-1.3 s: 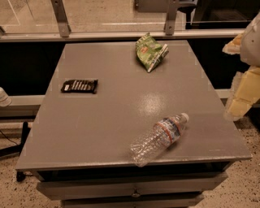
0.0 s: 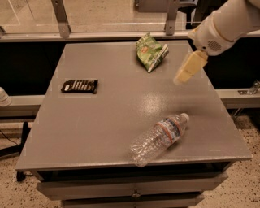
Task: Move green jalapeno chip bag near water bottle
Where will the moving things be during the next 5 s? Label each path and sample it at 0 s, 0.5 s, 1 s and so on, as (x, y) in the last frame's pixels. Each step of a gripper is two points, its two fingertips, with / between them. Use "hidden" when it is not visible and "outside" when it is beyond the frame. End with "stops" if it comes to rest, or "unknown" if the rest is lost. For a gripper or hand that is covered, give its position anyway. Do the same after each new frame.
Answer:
green jalapeno chip bag: (150, 52) (150, 52) (150, 52) (150, 52) (149, 50) (150, 49) (153, 48) (158, 49) (168, 58) (178, 71) (180, 84)
robot gripper with yellow fingers: (177, 82)/(189, 35) (166, 76)/(180, 35) (155, 69)/(171, 35) (147, 64)/(161, 38) (147, 62)/(153, 45) (149, 55)/(152, 47) (153, 52)/(155, 47) (159, 52)/(161, 46) (171, 61)/(172, 55) (182, 74)/(183, 67) (185, 86)/(186, 80)

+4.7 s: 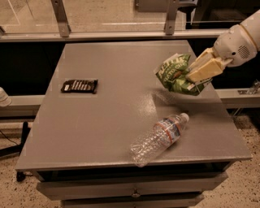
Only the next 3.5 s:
green jalapeno chip bag: (182, 75) (179, 86) (175, 93) (174, 96) stops
robot gripper with yellow fingers: (186, 78)/(187, 72) (184, 89)/(185, 82) (182, 96)/(183, 89) (180, 99)/(181, 92) (179, 99)/(180, 92) (181, 100)/(181, 88) (192, 101)/(186, 79) (202, 103)/(191, 69)

